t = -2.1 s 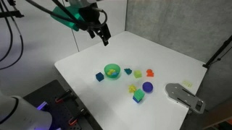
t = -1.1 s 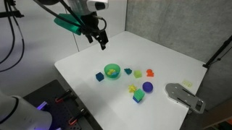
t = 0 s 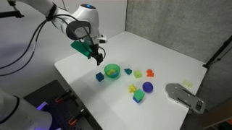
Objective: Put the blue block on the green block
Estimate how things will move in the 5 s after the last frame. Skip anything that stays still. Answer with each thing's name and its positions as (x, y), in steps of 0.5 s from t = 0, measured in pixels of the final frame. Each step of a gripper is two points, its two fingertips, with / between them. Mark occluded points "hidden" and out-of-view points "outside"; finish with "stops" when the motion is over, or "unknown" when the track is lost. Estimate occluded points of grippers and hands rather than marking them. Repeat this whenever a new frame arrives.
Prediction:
dark blue block: (100, 77) (100, 77) (100, 77) (100, 77) (99, 76) (99, 72) (99, 65) (105, 63) (115, 66) (126, 70) (134, 77)
gripper: (98, 65)/(90, 59) (99, 69)/(91, 64) (101, 72)/(94, 67) (102, 76)/(96, 72) (102, 79)/(98, 75) (101, 74)/(98, 72) (101, 67)/(97, 65) (106, 64)/(103, 62) (117, 67)/(113, 65) (129, 72)/(125, 69) (137, 80)/(133, 76)

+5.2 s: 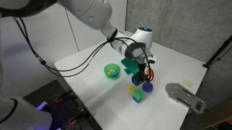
dark blue block: (137, 80) (139, 84) (141, 88) (141, 91) stops
gripper: (139, 83)/(135, 79) (144, 88)/(138, 84) (144, 92)/(139, 87) (144, 94)/(139, 89) (144, 94)/(139, 89) (143, 94)/(138, 89) (144, 95)/(137, 88) (145, 90)/(136, 82) (141, 77)/(132, 70) (131, 71)/(122, 64) (122, 66)/(112, 60)

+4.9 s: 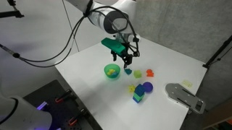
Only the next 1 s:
gripper: (125, 68)/(115, 61) (114, 59)/(104, 53) (108, 48)/(98, 42)

